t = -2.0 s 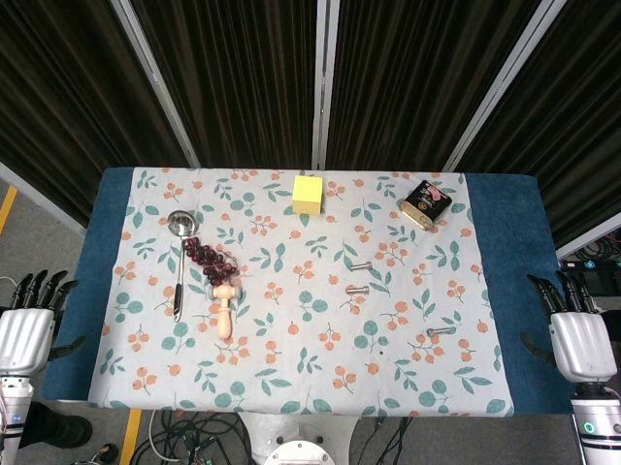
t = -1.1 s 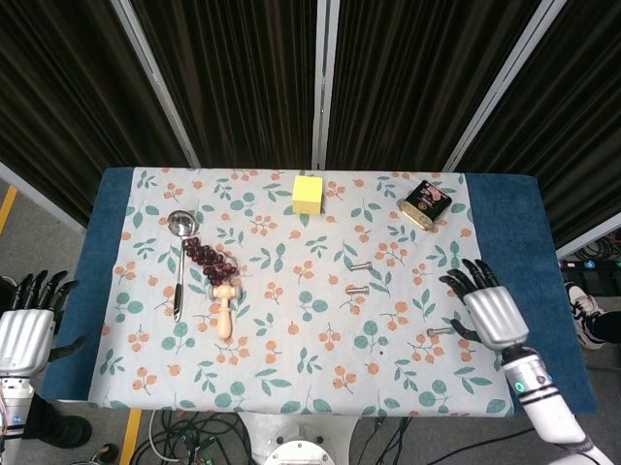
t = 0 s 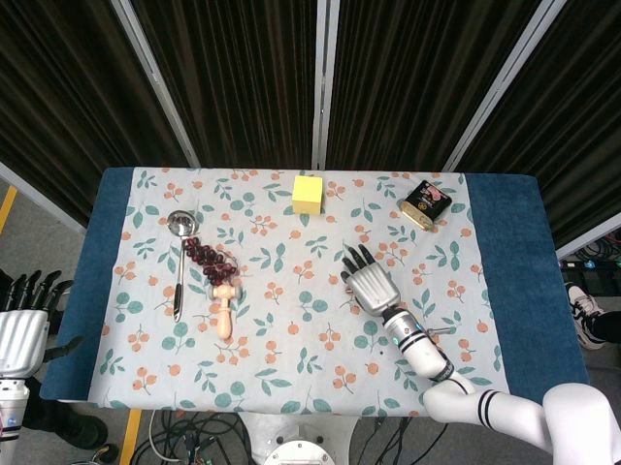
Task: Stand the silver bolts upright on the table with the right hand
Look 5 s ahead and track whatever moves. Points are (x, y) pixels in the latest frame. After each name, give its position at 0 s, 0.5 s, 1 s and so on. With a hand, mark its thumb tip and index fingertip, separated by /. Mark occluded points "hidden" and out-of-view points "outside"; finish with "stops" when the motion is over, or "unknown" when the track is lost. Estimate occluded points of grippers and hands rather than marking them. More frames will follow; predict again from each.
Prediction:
right hand: (353, 294)/(342, 274) (350, 294)/(340, 277) (350, 294)/(340, 277) (346, 300)/(340, 292) (339, 302)/(334, 296) (336, 301)/(331, 295) (337, 300)/(328, 294) (357, 286)/(346, 264) (359, 274)/(348, 256) (354, 270)/(346, 259) (353, 270)/(348, 264)

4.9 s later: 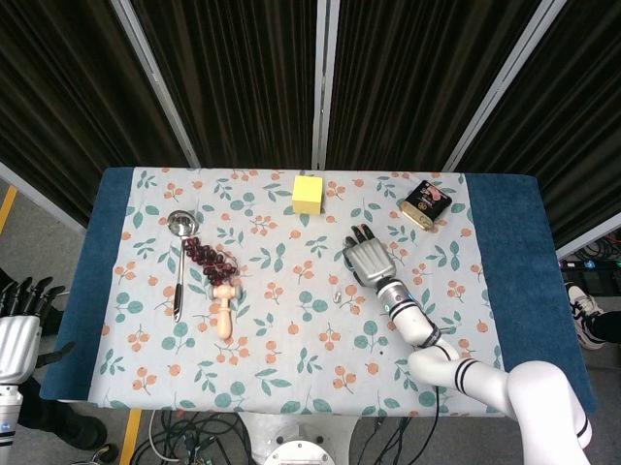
silver bolt: (361, 266) (358, 264) (345, 264) stops
right hand: (353, 271)/(347, 264) (352, 267)/(348, 263) (343, 268)/(341, 262) (340, 265)/(336, 260) (341, 265)/(334, 253) (357, 270)/(347, 241) (419, 303)/(408, 275) (453, 331)/(446, 317) (447, 333)/(441, 321) (447, 334)/(443, 324) (447, 333)/(443, 325)

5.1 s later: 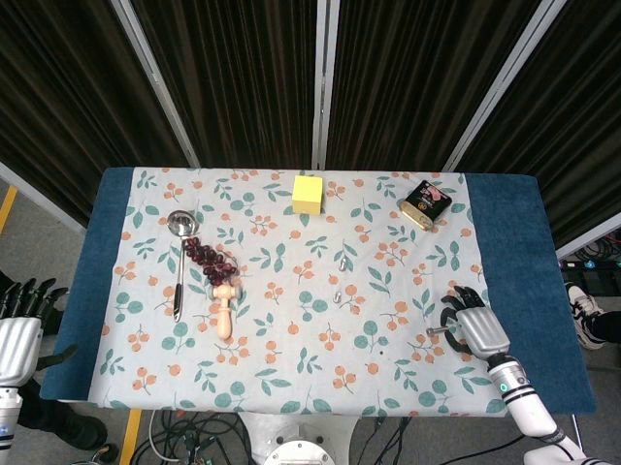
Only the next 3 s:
silver bolt: (439, 331) (436, 313) (418, 283) (406, 281) stops
right hand: (446, 332)/(443, 325) (442, 312)/(438, 306) (422, 282)/(415, 276) (408, 280)/(402, 274) (404, 282)/(397, 275) (408, 284)/(399, 271) (413, 283)/(399, 256)

